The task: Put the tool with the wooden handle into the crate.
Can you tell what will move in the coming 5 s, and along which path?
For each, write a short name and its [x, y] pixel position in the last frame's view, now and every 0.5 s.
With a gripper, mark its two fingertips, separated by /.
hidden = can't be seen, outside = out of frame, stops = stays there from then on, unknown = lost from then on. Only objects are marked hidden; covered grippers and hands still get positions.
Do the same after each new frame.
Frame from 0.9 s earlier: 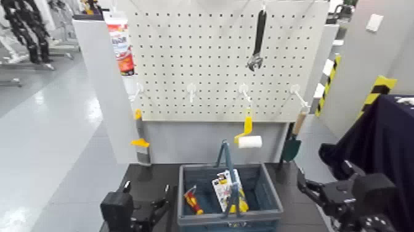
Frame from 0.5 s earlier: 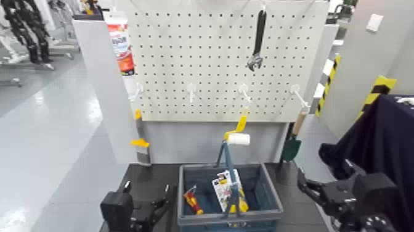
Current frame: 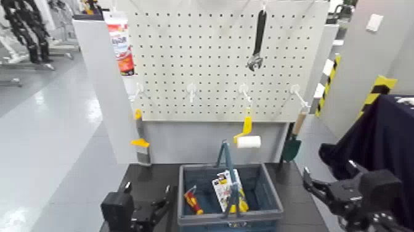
robot's left gripper: [131, 187]/[169, 190] [132, 187]/[169, 190] [133, 187]/[170, 190] [133, 187]/[171, 190] [135, 186]/[172, 189] [138, 185]/[175, 189] [140, 183]/[177, 188] [141, 182]/[178, 187] [140, 183]/[177, 187] stops
robot's right gripper: [306, 173]/[350, 165] [319, 167]/[359, 159] [319, 160]/[355, 150] [312, 155]/[342, 145] [301, 150]/[328, 139] [294, 142]/[318, 130] [289, 138]/[310, 126] [289, 131]/[301, 125] [291, 128]/[293, 128] stops

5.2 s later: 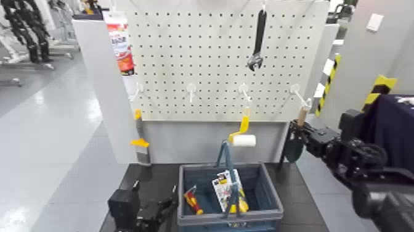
green trowel with wooden handle: [297, 138] [301, 137] [298, 138] [281, 148] [265, 158] [250, 170] [243, 180] [243, 190] [244, 199] [245, 209] [245, 209]
robot's right gripper: [292, 125]/[294, 124] [297, 123]/[298, 122] [293, 124]/[295, 123] [280, 133]/[282, 132] [260, 144]/[261, 143] [243, 159]/[244, 159] [237, 167]/[238, 166] [236, 169]/[249, 165] [247, 166]/[273, 158] [264, 169]/[299, 163] [272, 182]/[310, 177]

